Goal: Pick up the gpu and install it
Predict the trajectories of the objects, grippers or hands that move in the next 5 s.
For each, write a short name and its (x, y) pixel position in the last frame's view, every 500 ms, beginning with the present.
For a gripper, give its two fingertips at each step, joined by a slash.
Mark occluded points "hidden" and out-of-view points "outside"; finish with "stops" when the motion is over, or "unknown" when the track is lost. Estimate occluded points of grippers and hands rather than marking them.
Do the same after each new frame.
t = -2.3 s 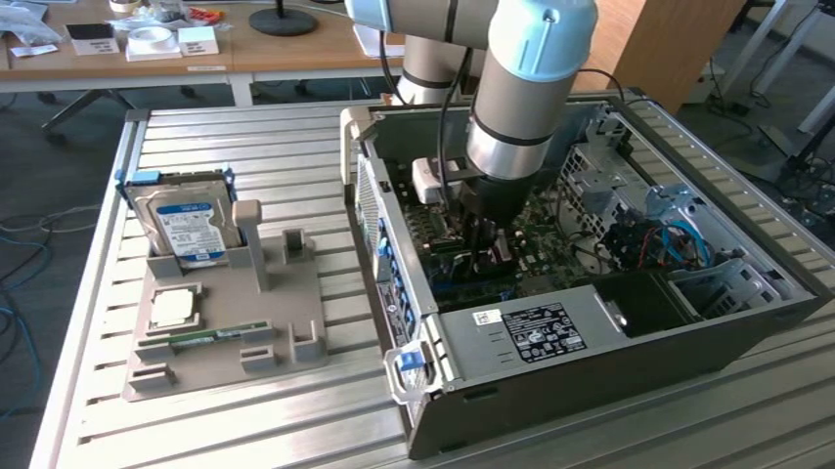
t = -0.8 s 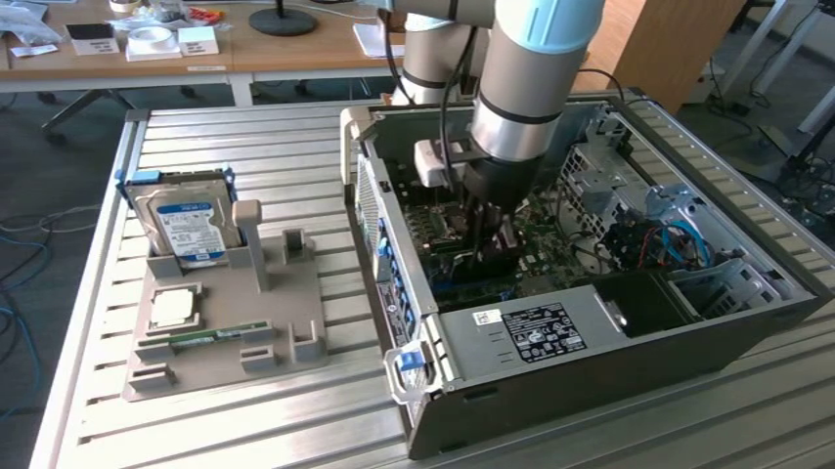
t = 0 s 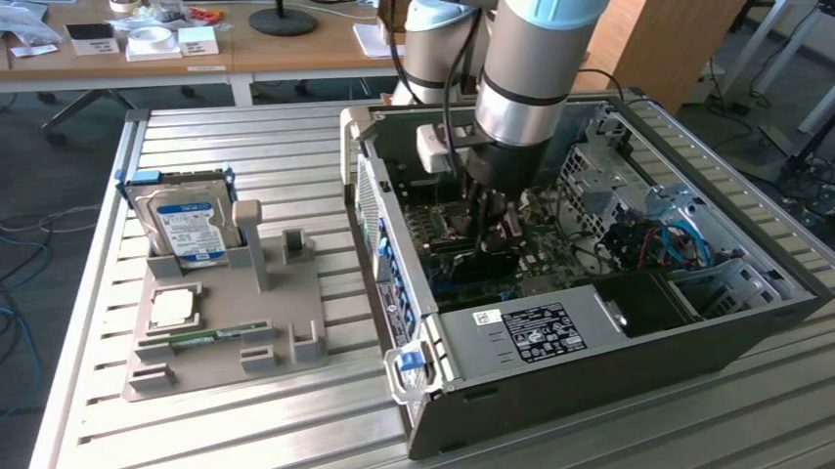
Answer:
gripper: (473, 239)/(481, 258) (475, 233)/(483, 252) (477, 226)/(485, 245) (479, 222)/(487, 241) (480, 218)/(489, 237) (481, 215)/(490, 234) stops

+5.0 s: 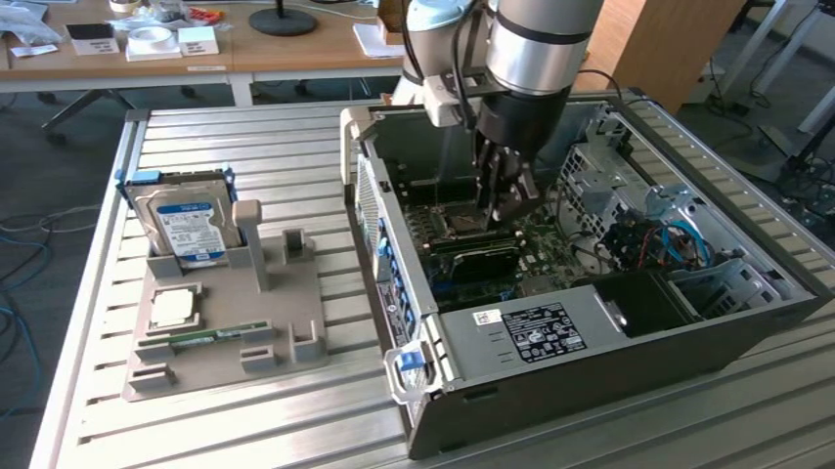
gripper: (483, 210)/(492, 229) (485, 205)/(494, 224) (487, 199)/(497, 218) (488, 196)/(498, 215) (488, 196)/(498, 215) (489, 194)/(498, 213) (489, 193)/(498, 213) (489, 193)/(499, 212) (490, 191)/(499, 210) stops

